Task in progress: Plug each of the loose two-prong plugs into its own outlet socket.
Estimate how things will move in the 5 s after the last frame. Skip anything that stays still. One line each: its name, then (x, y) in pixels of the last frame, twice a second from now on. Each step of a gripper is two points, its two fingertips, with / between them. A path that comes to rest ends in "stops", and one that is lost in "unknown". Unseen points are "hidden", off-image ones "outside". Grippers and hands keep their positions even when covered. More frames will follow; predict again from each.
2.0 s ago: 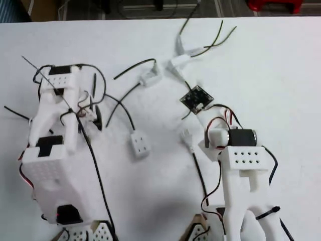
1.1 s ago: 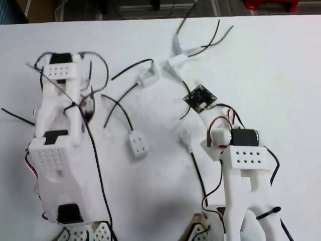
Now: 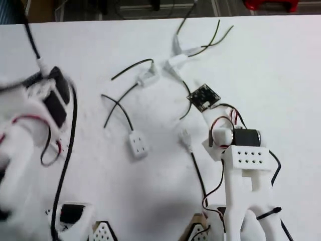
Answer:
white two-prong plug with black cord: (44, 69) (52, 77) (60, 85) (59, 87) (71, 90) (77, 89) (79, 82) (81, 86) (93, 92) (97, 98) (99, 105)
left gripper: (43, 72)/(56, 67) (52, 77)/(62, 72) (62, 81)/(69, 77) (62, 82)/(66, 77) (74, 85)/(79, 82) (77, 86)/(83, 84) (74, 83)/(80, 82) (77, 85)/(83, 83) (90, 92)/(98, 89) (94, 98)/(103, 97) (96, 104)/(104, 105)
right gripper: (211, 146)/(219, 142) (203, 142)/(211, 137) (196, 138)/(204, 133) (160, 126)/(167, 122) (123, 109)/(130, 104) (94, 93)/(102, 86) (89, 73)/(97, 67) (103, 67)/(111, 61) (180, 53)/(191, 47) (212, 77)/(222, 73) (233, 111)/(242, 108)

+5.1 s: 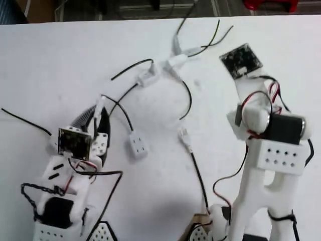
white outlet socket with black cord: (138, 143) (138, 143) (138, 143) (138, 143) (138, 143) (138, 143) (138, 143) (137, 143) (135, 143) (133, 143) (129, 144)
left gripper: (96, 105)/(104, 107) (94, 119)/(103, 120) (127, 128)/(133, 134) (128, 133)/(134, 139) (130, 138)/(135, 144) (131, 141)/(136, 147) (136, 141)/(141, 147) (133, 141)/(138, 147) (129, 141)/(134, 147) (127, 143)/(132, 149) (127, 143)/(132, 150)
right gripper: (237, 118)/(246, 115) (231, 142)/(240, 141) (251, 162)/(259, 162) (249, 172)/(257, 172) (247, 182)/(255, 183) (246, 190)/(253, 192) stops

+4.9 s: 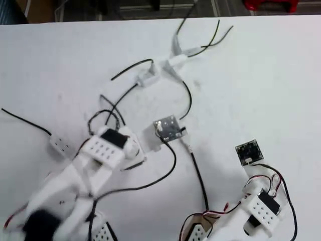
white two-prong plug with black cord: hidden (137, 148) (142, 146) (150, 144) (157, 142) (155, 144) (153, 145) (135, 95) (119, 75) (114, 74) (115, 72)
white outlet socket with black cord: (130, 144) (125, 146) (128, 145) (136, 144) (142, 142) (139, 141) (136, 140) (118, 89) (105, 68) (101, 67) (103, 66)
left gripper: (127, 143)/(132, 149) (127, 145)/(132, 152) (131, 142)/(139, 146) (138, 136)/(150, 134) (143, 131)/(157, 125) (139, 129)/(151, 128) (134, 128)/(145, 132) (114, 80)/(125, 80) (99, 61)/(110, 59) (80, 71)/(93, 68) (56, 89)/(73, 84)
right gripper: (246, 190)/(253, 192) (246, 190)/(253, 192) (246, 190)/(253, 192) (246, 190)/(253, 192) (246, 190)/(253, 192) (246, 190)/(253, 192) (246, 190)/(253, 192) (246, 190)/(253, 192) (246, 190)/(253, 192) (246, 184)/(254, 185) (247, 173)/(256, 175)

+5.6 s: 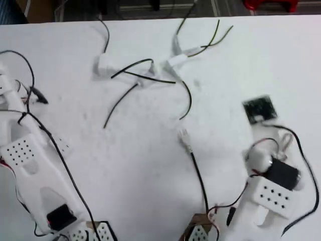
white outlet socket with black cord: (60, 144) (60, 144) (61, 144) (68, 145) (74, 146) (108, 133) (133, 123) stops
left gripper: (28, 110)/(48, 103) (30, 123)/(46, 117) (34, 135)/(47, 130) (51, 140)/(65, 137) (68, 145)/(84, 145) (106, 128)/(119, 132) (130, 116)/(142, 123) (128, 112)/(143, 118) (117, 105)/(138, 109) (100, 104)/(122, 106) (84, 103)/(106, 102)
right gripper: (248, 161)/(258, 162) (208, 152)/(221, 148) (176, 145)/(192, 137) (176, 145)/(192, 137) (176, 146)/(192, 137) (189, 140)/(206, 134) (196, 139)/(213, 135) (184, 146)/(201, 140) (181, 145)/(197, 138) (178, 143)/(192, 137) (174, 141)/(187, 135)

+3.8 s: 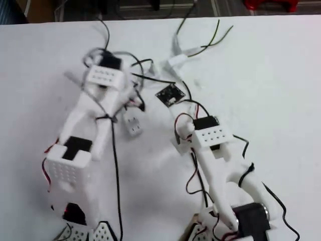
white two-prong plug with black cord: (187, 141) (184, 141) (182, 140) (176, 128) (166, 100) (169, 81) (182, 68) (184, 65) (181, 68) (176, 72) (174, 80)
left gripper: (123, 105)/(144, 111) (107, 104)/(128, 107) (90, 103)/(112, 104) (80, 102)/(103, 101) (81, 102)/(104, 101) (88, 89)/(113, 89) (100, 68)/(126, 69) (97, 41)/(130, 41) (105, 49)/(145, 50) (134, 74)/(170, 84) (152, 76)/(183, 91)
right gripper: (183, 146)/(200, 139) (179, 144)/(194, 137) (176, 142)/(189, 136) (169, 128)/(181, 122) (156, 98)/(170, 92) (159, 79)/(175, 72) (172, 68)/(190, 61) (175, 65)/(193, 58) (173, 68)/(191, 62) (168, 72)/(184, 65) (165, 82)/(182, 75)

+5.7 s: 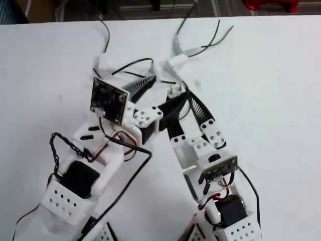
white two-prong plug with black cord: (176, 91) (168, 92) (159, 92) (150, 92) hidden hidden hidden hidden hidden hidden hidden
left gripper: (156, 76)/(189, 91) (120, 75)/(151, 83) (84, 74)/(114, 74) (49, 73)/(77, 66) (45, 90)/(72, 82) (42, 107)/(67, 98) stops
right gripper: (168, 94)/(186, 87) (160, 95)/(176, 87) (152, 95)/(166, 87) (144, 95)/(156, 87) (132, 102)/(143, 94) (119, 108)/(129, 101) (124, 120)/(134, 113) (126, 124)/(136, 116) stops

